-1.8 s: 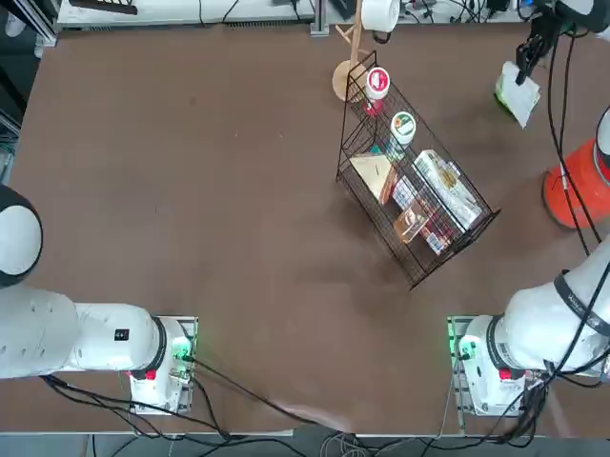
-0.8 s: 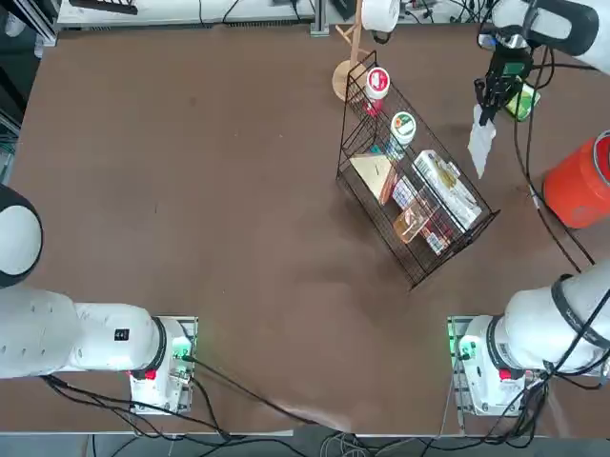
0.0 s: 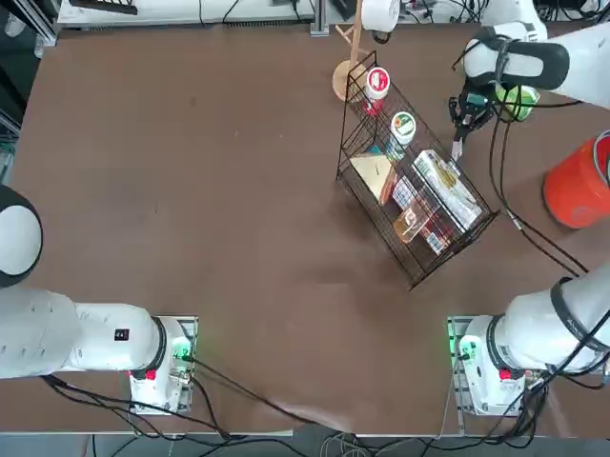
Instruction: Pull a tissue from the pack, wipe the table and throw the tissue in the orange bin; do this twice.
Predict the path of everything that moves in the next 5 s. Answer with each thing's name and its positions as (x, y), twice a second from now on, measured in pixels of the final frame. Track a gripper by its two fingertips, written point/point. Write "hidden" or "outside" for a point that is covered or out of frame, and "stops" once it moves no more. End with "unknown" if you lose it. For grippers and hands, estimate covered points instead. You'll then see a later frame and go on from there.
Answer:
white tissue: (457, 158) (453, 166) (451, 171) (451, 171) (451, 169) (451, 166) (446, 159) (439, 155) (431, 149) (425, 146) (431, 151)
right gripper: (456, 141)/(460, 143) (452, 152)/(457, 154) (449, 162)/(454, 164) (447, 163)/(452, 164) (445, 161)/(450, 163) (442, 157)/(447, 159) (436, 149)/(441, 151) (429, 145)/(434, 147) (422, 140)/(426, 142) (417, 136)/(421, 138) (428, 142)/(433, 144)

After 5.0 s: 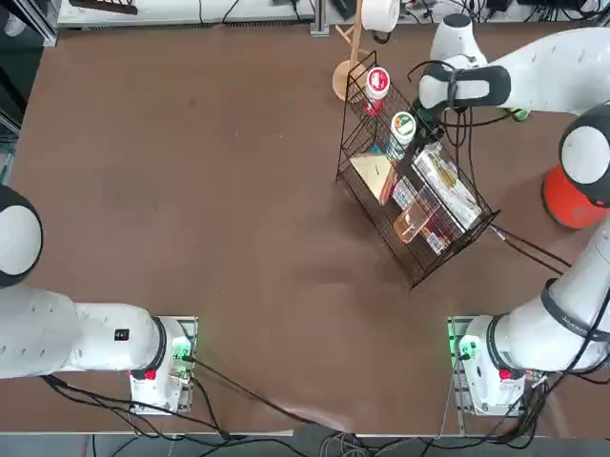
white tissue: (431, 151) (443, 159) (452, 166) (456, 167) (459, 169) (460, 171) (460, 173) (464, 176) (469, 179) (478, 182) (501, 184)
right gripper: (428, 142)/(433, 144) (444, 150)/(449, 152) (447, 159)/(452, 161) (450, 161)/(455, 163) (455, 164)/(459, 166) (460, 168)/(465, 170) (466, 172)/(470, 174) (472, 176)/(477, 178) (478, 180)/(483, 182) (489, 180)/(493, 181) (510, 168)/(515, 169)

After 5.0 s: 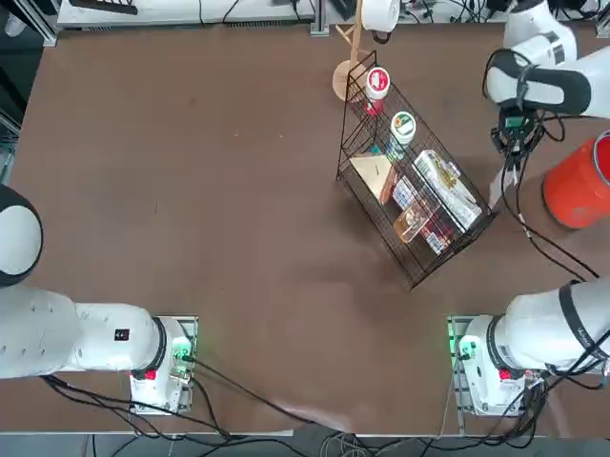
white tissue: (501, 184) (532, 154) (578, 124) (600, 124) hidden hidden hidden hidden hidden hidden hidden
right gripper: (510, 168)/(515, 169) (546, 134)/(551, 135) (592, 104)/(597, 105) outside outside outside outside outside outside outside outside

